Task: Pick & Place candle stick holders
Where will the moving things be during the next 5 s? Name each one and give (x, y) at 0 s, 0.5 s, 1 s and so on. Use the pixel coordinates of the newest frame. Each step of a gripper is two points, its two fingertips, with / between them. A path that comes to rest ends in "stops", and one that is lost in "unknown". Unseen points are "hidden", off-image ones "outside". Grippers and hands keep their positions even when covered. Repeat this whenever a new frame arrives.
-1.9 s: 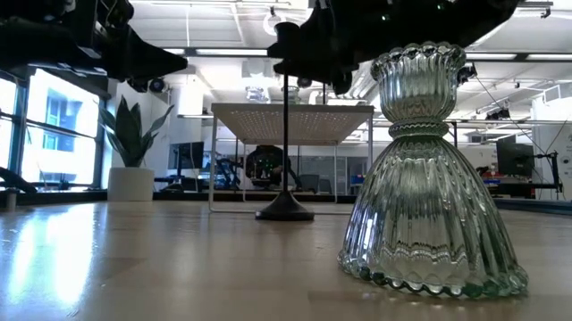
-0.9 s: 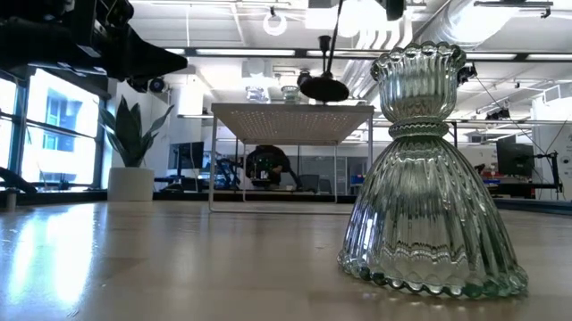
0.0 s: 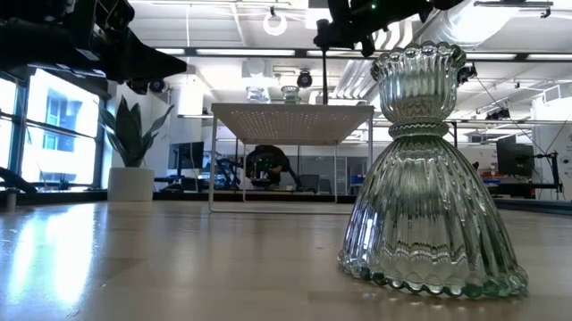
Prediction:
robot's right gripper: (313, 42)/(315, 43) (316, 44)/(318, 46) (316, 45)/(323, 50) (338, 18)/(347, 25) outside/(352, 1) outside outside outside outside outside outside

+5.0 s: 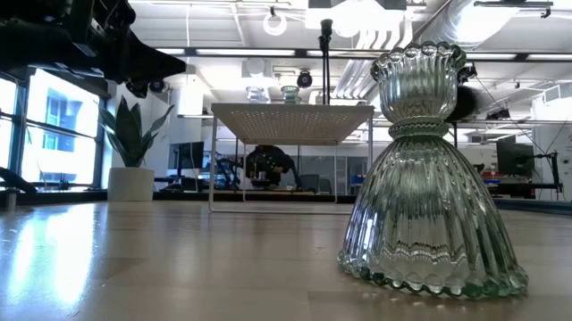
tall black metal candlestick: (459, 91) (340, 29) (334, 53) (333, 60) stops
robot's left gripper: (186, 66)/(186, 66) (186, 66)/(186, 66) (186, 68)/(186, 68) (186, 68)/(186, 68) (186, 68)/(186, 68) (186, 68)/(186, 68) (186, 67)/(186, 67) (186, 69)/(186, 69) (190, 82)/(190, 82) (195, 83)/(195, 83) (193, 95)/(193, 94)
robot's right gripper: outside outside (323, 13)/(327, 20) (321, 21)/(325, 28) (323, 25)/(327, 32) (321, 22)/(327, 32) (316, 5)/(324, 18) outside outside outside (476, 2)/(401, 69)

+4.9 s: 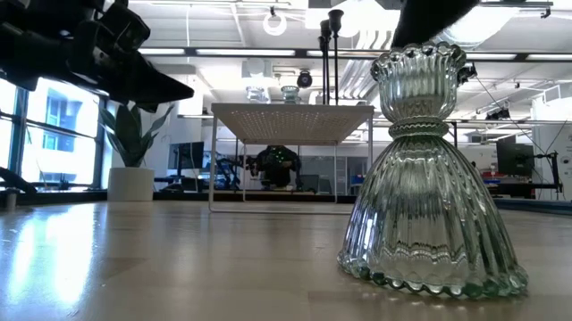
green ribbed glass candle holder: (429, 171) (423, 174) (411, 173) (363, 96) (265, 19) (263, 50) (269, 80) (276, 85) (280, 87) stops
robot's left gripper: (193, 93)/(193, 92) (190, 104)/(190, 104) (190, 103)/(190, 103) (190, 103)/(190, 103) (190, 103)/(190, 103) (190, 103)/(190, 103) (190, 103)/(189, 103) (189, 103)/(189, 103) (189, 103)/(189, 103) stops
robot's right gripper: outside/(400, 50) (420, 62)/(369, 98) (410, 91)/(376, 112) (373, 45)/(356, 80) outside (262, 25)/(277, 34) (263, 58)/(278, 64) (268, 63)/(283, 68) (268, 63)/(285, 69) (264, 55)/(282, 59) (264, 13)/(275, 17)

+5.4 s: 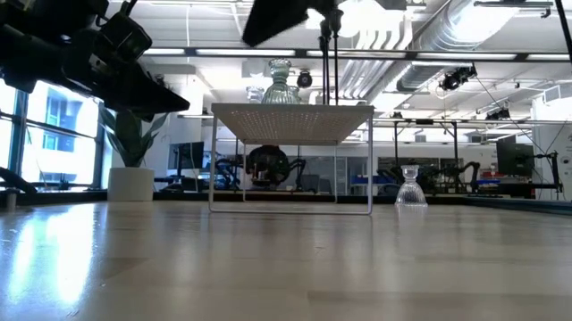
green ribbed glass candle holder: (280, 87) (280, 87) (280, 87) hidden (287, 91) stops
robot's right gripper: (252, 43)/(253, 44) (253, 68)/(253, 68) (262, 96)/(262, 96) (270, 104)/(270, 104) (286, 93)/(286, 93) (288, 99)/(288, 99) (275, 88)/(275, 88) (284, 95)/(284, 95) (276, 81)/(276, 81) (303, 76)/(303, 76) (413, 130)/(413, 130)

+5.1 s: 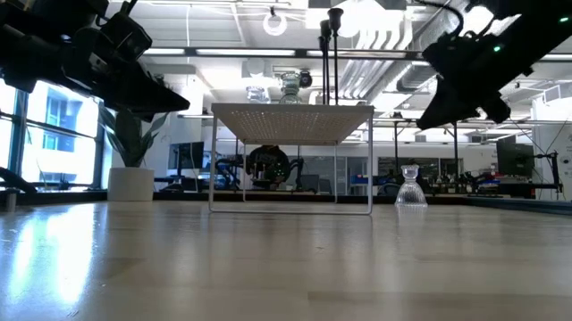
clear ribbed glass candle holder: (410, 186) (410, 186) (410, 186) (409, 186) (409, 177) (413, 153) (416, 129) (387, 124) (309, 148) (247, 169) (252, 178)
robot's right gripper: (418, 129)/(418, 129) (416, 148)/(434, 150) (400, 173)/(426, 174) (393, 177)/(416, 179) (395, 176)/(406, 177) (392, 132)/(401, 135) (415, 102)/(419, 111) (369, 89)/(372, 102) (256, 119)/(267, 127) (235, 147)/(246, 152) (234, 150)/(246, 156)

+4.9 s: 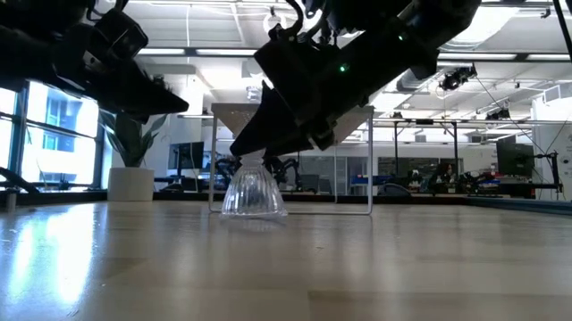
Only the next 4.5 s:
clear ribbed glass candle holder: (253, 177) (248, 179) (245, 179) (245, 179) (245, 179) (245, 179) (249, 164) (257, 96) (260, 43) (252, 77)
robot's left gripper: (187, 106)/(187, 106) (186, 109)/(186, 109) (186, 101)/(186, 101) (232, 117)/(233, 108) (238, 131)/(251, 125) (247, 153)/(259, 153) (254, 150)/(260, 149) (265, 63)/(270, 50) (265, 10)/outside (252, 61)/(263, 57)
robot's right gripper: (234, 150)/(246, 156) (232, 124)/(251, 133) (325, 56)/(320, 65) (402, 36)/(399, 40) (412, 22)/(412, 22) (414, 22)/(414, 22) (414, 23)/(414, 23) (415, 22)/(415, 22) (420, 19)/(420, 19) (420, 21)/(420, 21)

